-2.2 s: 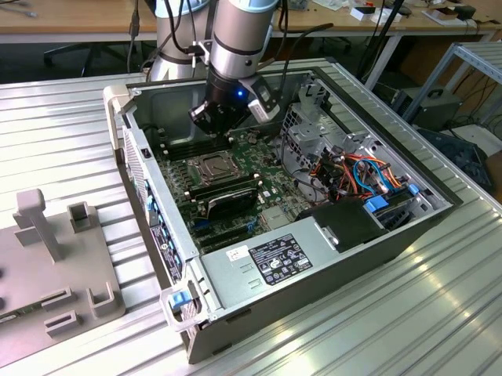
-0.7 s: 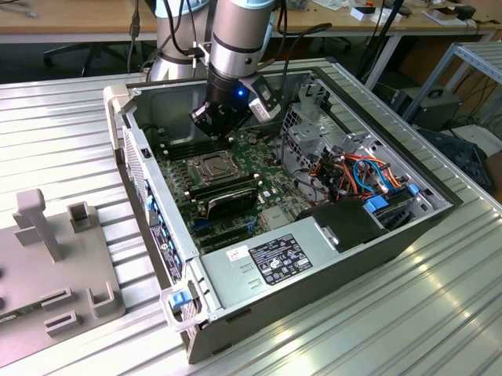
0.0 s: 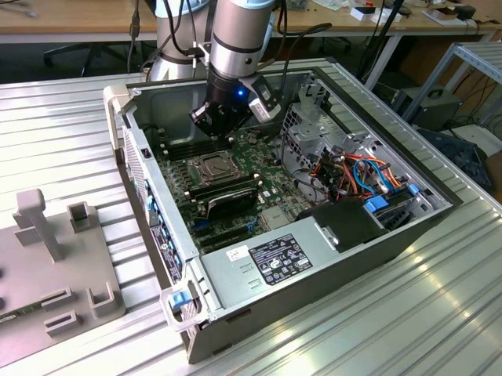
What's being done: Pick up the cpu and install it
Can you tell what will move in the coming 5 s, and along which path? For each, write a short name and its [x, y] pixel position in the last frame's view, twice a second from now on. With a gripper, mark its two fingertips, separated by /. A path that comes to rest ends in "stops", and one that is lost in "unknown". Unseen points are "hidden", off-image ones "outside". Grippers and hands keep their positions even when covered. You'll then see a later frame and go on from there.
gripper: [218, 144]/[218, 144] [219, 146]/[219, 146] [220, 149]/[220, 149] [222, 155]/[222, 156] stops

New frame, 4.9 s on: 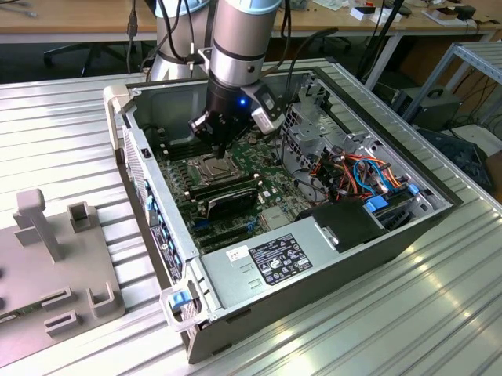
gripper: [219, 154]/[219, 154] [219, 154]/[219, 154] [221, 154]/[221, 154] [222, 155]/[222, 155] [224, 157]/[224, 157] [226, 160]/[226, 161] [228, 164]/[228, 164] stops

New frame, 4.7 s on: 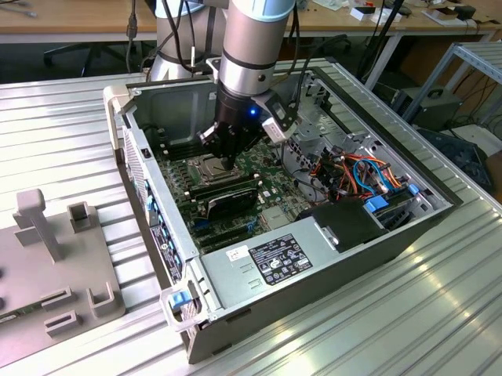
gripper: [228, 166]/[228, 166] [227, 166]/[227, 166] [225, 167]/[225, 167] [224, 167]/[223, 167] [221, 168]/[221, 168] [219, 168]/[219, 169] [216, 169]/[216, 169] stops

